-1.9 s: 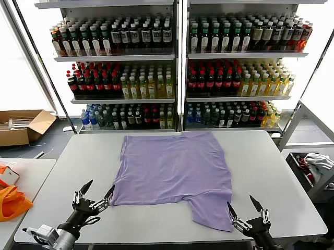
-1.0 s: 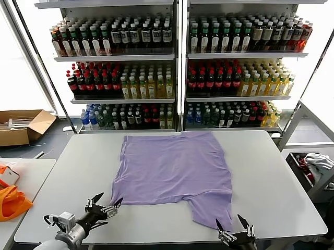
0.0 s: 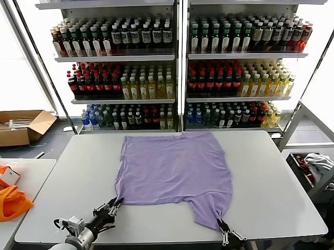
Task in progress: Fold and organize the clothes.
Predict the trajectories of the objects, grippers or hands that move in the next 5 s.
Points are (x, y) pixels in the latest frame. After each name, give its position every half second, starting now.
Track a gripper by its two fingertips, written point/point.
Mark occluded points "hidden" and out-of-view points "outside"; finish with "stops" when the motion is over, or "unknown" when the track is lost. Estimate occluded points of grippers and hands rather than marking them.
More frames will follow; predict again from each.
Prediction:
purple T-shirt: (177, 173) (176, 175) (175, 181) (174, 187) (172, 181) (172, 174) (170, 171) stops
robot's left gripper: (118, 201)/(122, 202) (119, 203)/(120, 203) (112, 204)/(114, 205) (108, 210)/(109, 211) (111, 204)/(113, 204) (110, 195)/(112, 195) (110, 183)/(111, 183) (104, 172)/(112, 173) (98, 181)/(115, 183) (100, 186)/(115, 186) (103, 187)/(116, 187)
robot's right gripper: (219, 218)/(218, 218) (219, 214)/(218, 215) (223, 225)/(221, 225) (226, 221)/(224, 221) (228, 195)/(226, 195) (228, 175)/(226, 175) (220, 167)/(218, 167) (227, 168)/(216, 170) (238, 183)/(218, 187) (231, 193)/(213, 196) (229, 196)/(213, 200)

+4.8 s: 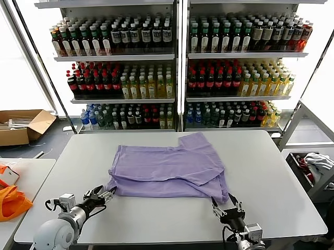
purple T-shirt: (169, 170) (169, 171) (169, 171) (169, 173) (166, 182) (163, 190) (159, 198) (157, 201) stops
robot's left gripper: (102, 187)/(116, 187) (105, 187)/(116, 188) (107, 187)/(117, 188) (112, 190)/(113, 190) (108, 194)/(109, 194) (96, 206)/(97, 206) (87, 221)/(88, 221) (75, 214)/(85, 213) (73, 194)/(94, 196) (86, 173)/(103, 176) (93, 168)/(109, 171)
robot's right gripper: (229, 196)/(212, 199) (226, 195)/(216, 196) (222, 193)/(221, 193) (225, 194)/(223, 194) (225, 201)/(223, 201) (221, 216)/(220, 216) (221, 229)/(220, 229) (228, 217)/(215, 220) (233, 183)/(212, 188) (211, 153)/(195, 159) (202, 148)/(188, 153)

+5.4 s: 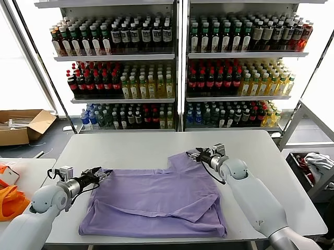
purple T-shirt: (157, 201) (157, 201) (157, 200) (156, 201) (155, 205) (153, 211) (153, 214) (153, 215) (154, 215) (155, 215) (142, 210)
robot's left gripper: (100, 170)/(111, 172) (106, 173)/(109, 173) (106, 169)/(107, 169) (104, 165)/(105, 165) (103, 169)/(104, 170) (97, 183)/(98, 184) (92, 198)/(93, 199) (81, 195)/(94, 200) (73, 204)/(95, 203) (79, 214)/(97, 210) (93, 214)/(97, 213)
robot's right gripper: (197, 151)/(188, 154) (191, 155)/(190, 155) (191, 146)/(190, 146) (194, 150)/(193, 150) (197, 170)/(196, 170) (201, 194)/(200, 194) (207, 209)/(206, 209) (218, 199)/(208, 202) (238, 183)/(218, 191) (246, 181)/(225, 190) (247, 179)/(226, 187)

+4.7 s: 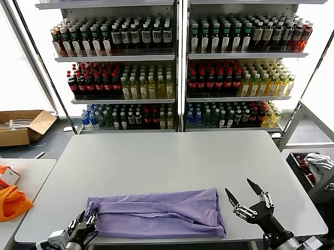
purple T-shirt: (156, 215) (135, 208) (114, 201) (100, 195) (104, 195) (116, 197) (120, 198) (120, 198) (120, 198) (121, 199) (123, 199)
robot's left gripper: (84, 215)/(97, 212) (94, 213)/(95, 212) (76, 188)/(78, 188) (34, 169)/(35, 169) (77, 163)/(78, 163) (119, 180)/(120, 180) (133, 186)/(137, 186) (124, 181)/(140, 181) (89, 171)/(107, 169) (84, 182)/(102, 179) (93, 189)/(106, 187)
robot's right gripper: (247, 181)/(226, 189) (248, 178)/(227, 186) (257, 176)/(236, 184) (257, 175)/(235, 182) (257, 177)/(235, 184) (254, 177)/(232, 184) (251, 178)/(229, 185) (250, 180)/(228, 186) (249, 182)/(228, 189) (251, 185)/(229, 191) (253, 185)/(230, 192)

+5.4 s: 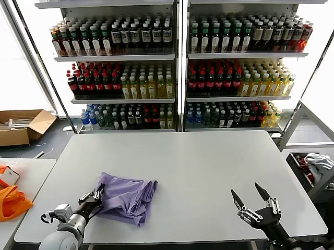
purple T-shirt: (125, 198) (90, 194) (68, 190) (95, 191) (126, 192) (150, 193) (150, 193) (153, 194) (163, 195) (180, 195) (184, 195)
robot's left gripper: (100, 186)/(104, 185) (67, 181)/(69, 181) (37, 169)/(39, 168) (114, 179)/(116, 178) (165, 181)/(167, 181) (162, 168)/(174, 167) (143, 166)/(161, 166) (142, 173)/(160, 173) (137, 172)/(155, 172) (127, 170)/(145, 169) (124, 170)/(141, 170)
robot's right gripper: (254, 185)/(232, 191) (252, 184)/(230, 190) (250, 186)/(228, 192) (246, 191)/(224, 197) (239, 196)/(216, 202) (219, 194)/(199, 196) (192, 192)/(173, 193) (183, 196)/(175, 196) (191, 193)/(190, 194) (211, 192)/(210, 192) (224, 187)/(211, 188)

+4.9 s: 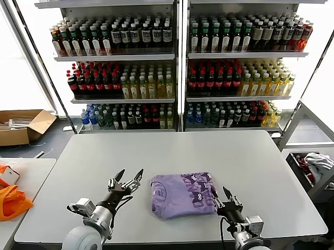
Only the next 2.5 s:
robot's left gripper: (124, 170)/(142, 170) (119, 169)/(137, 168) (110, 169)/(128, 167) (113, 165)/(131, 164) (106, 163)/(125, 163) (92, 159)/(112, 160)
robot's right gripper: (223, 189)/(213, 189) (205, 176)/(185, 179) (182, 183)/(163, 187) (198, 166)/(178, 170) (244, 161)/(221, 164) (265, 171)/(241, 174)

